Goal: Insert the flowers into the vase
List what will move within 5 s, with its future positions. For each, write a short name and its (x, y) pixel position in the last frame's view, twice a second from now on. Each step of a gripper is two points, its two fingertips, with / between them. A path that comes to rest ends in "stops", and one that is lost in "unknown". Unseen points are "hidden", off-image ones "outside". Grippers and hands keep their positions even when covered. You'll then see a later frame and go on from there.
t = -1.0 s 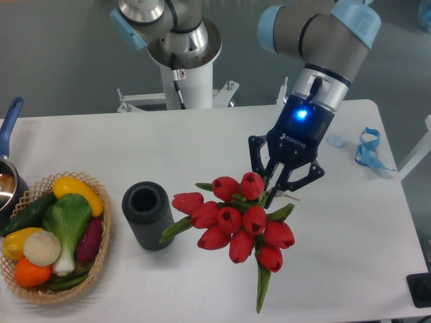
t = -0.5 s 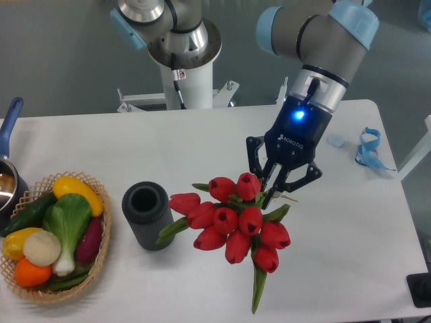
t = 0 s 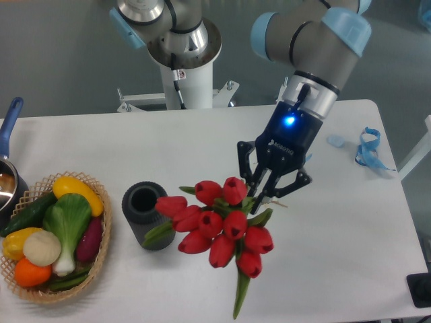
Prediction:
red tulip bouquet: (218, 228) (165, 206) (129, 141) (122, 132) (119, 140) (116, 158) (116, 170) (117, 183) (121, 195) (131, 205) (131, 205)
gripper: (254, 210)/(249, 207) (201, 213)/(197, 209) (150, 168)/(147, 164) (141, 163)/(137, 158) (138, 171)/(135, 167) (133, 182)/(130, 178) (136, 195)/(133, 190) (136, 200)/(133, 195) (138, 205)/(131, 194) (154, 212)/(131, 177) (187, 193)/(160, 165)

